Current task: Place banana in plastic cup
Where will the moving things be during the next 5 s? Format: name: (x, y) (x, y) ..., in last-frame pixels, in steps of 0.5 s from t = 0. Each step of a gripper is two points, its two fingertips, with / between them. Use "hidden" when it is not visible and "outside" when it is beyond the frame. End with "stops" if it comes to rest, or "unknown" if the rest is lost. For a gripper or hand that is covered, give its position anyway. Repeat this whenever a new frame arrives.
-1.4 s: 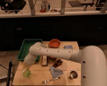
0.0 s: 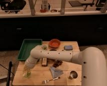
yellow banana: (26, 71) (25, 72) (26, 73) (26, 74) stops
robot's right gripper: (26, 74)/(23, 72) (29, 75)/(19, 71) (30, 75)/(18, 70) (30, 75)/(17, 70) (30, 73)/(17, 69) (31, 73)/(18, 68) (31, 72)/(18, 67) stops

